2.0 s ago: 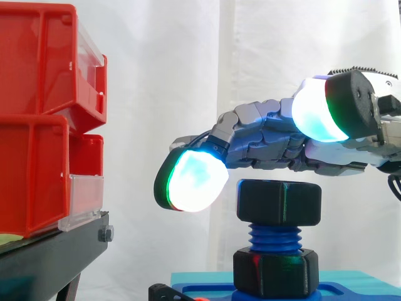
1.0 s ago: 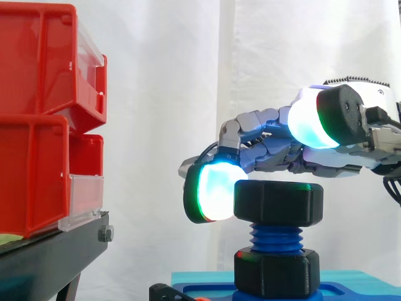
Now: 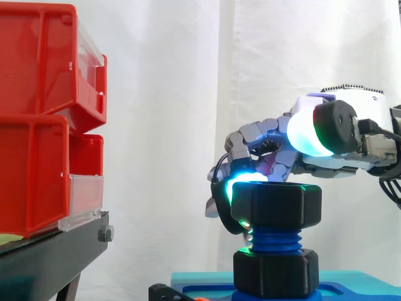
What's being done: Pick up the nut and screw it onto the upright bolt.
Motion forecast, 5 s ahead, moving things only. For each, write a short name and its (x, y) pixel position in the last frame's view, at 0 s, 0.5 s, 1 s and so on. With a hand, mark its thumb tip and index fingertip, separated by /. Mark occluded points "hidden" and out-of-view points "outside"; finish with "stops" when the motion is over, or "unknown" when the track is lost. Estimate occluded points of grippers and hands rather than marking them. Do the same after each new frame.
five-fingered robot hand: (298, 133)/(252, 217) (300, 122)/(237, 201) (305, 100)/(206, 174) (311, 79)/(175, 147) (327, 101)/(185, 187) (328, 113)/(191, 200) (318, 115)/(213, 197) (311, 120)/(234, 198) (309, 131)/(248, 208) (308, 130)/(260, 203) (304, 88)/(241, 159)

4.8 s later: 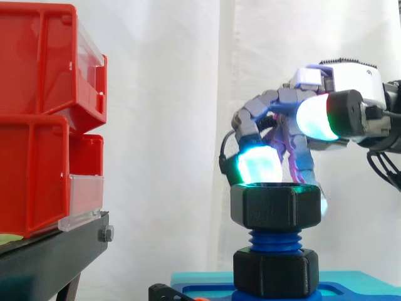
five-fingered robot hand: (306, 118)/(264, 186) (301, 43)/(206, 119) (324, 88)/(200, 168) (328, 96)/(195, 171) (332, 110)/(207, 185) (334, 123)/(221, 196) (327, 131)/(241, 197) (325, 111)/(235, 177) (325, 84)/(222, 153) (342, 54)/(208, 136) (342, 94)/(211, 174)

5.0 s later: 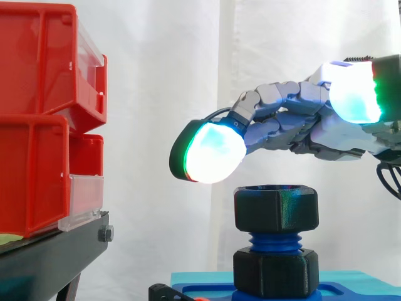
five-fingered robot hand: (342, 94)/(211, 174) (338, 99)/(214, 179) (341, 114)/(221, 191) (337, 115)/(228, 191) (331, 123)/(253, 198) (326, 118)/(270, 195) (331, 74)/(259, 162) (350, 48)/(209, 116) (366, 54)/(208, 119) (352, 82)/(207, 148) (345, 100)/(214, 169)

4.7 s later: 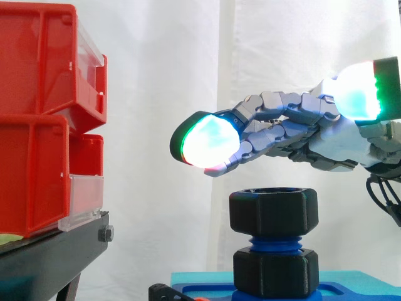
five-fingered robot hand: (347, 93)/(207, 160) (344, 104)/(219, 176) (341, 116)/(232, 191) (338, 127)/(244, 207) (336, 138)/(285, 218) (332, 106)/(262, 177) (333, 89)/(213, 151) (329, 130)/(206, 193) (325, 154)/(224, 218) (321, 155)/(248, 224) (312, 145)/(246, 212)

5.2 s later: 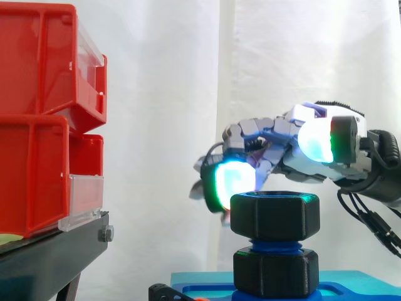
five-fingered robot hand: (308, 140)/(239, 204) (318, 134)/(216, 199) (325, 135)/(210, 202) (321, 137)/(234, 207) (315, 135)/(252, 205) (320, 119)/(227, 180) (330, 116)/(209, 180) (335, 118)/(219, 191) (333, 115)/(233, 190) (328, 114)/(234, 184) (326, 119)/(226, 184)

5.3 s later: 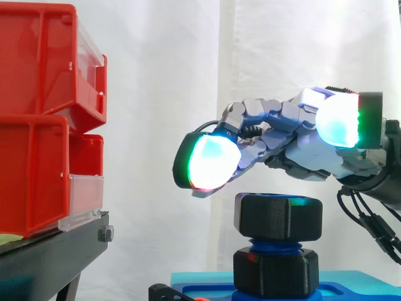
five-fingered robot hand: (326, 120)/(211, 182) (333, 133)/(204, 200) (333, 139)/(218, 208) (325, 141)/(233, 205) (325, 132)/(227, 195) (325, 124)/(222, 185) (337, 126)/(197, 185) (337, 147)/(186, 203) (333, 157)/(194, 213) (331, 154)/(205, 210) (329, 150)/(213, 203)

